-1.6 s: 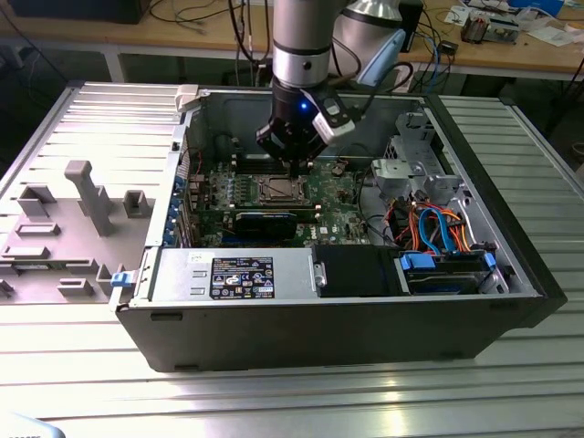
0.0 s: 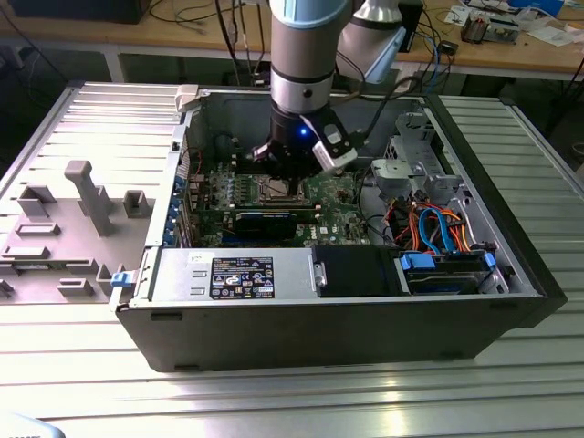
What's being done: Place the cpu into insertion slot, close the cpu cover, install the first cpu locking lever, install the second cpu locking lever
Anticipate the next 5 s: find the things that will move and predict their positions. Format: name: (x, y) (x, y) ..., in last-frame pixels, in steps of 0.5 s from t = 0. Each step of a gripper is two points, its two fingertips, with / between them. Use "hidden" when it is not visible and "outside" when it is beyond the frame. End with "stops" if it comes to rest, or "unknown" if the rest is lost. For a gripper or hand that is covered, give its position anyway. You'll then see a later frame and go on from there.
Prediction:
gripper: (293, 200)/(293, 200) (289, 202)/(289, 202) (288, 204)/(287, 204) (288, 204)/(287, 204) (287, 204)/(287, 204) (285, 205)/(285, 205) (284, 205)/(284, 205) (283, 206)/(283, 206) (279, 207)/(279, 207) (278, 208)/(278, 208) (272, 210)/(271, 210)

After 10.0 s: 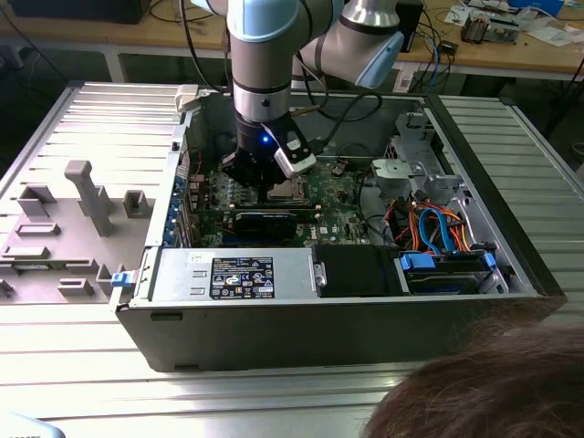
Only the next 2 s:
gripper: (265, 206)/(264, 207) (268, 207)/(268, 207) (278, 207)/(278, 207) (287, 206)/(287, 206) (287, 197)/(287, 198)

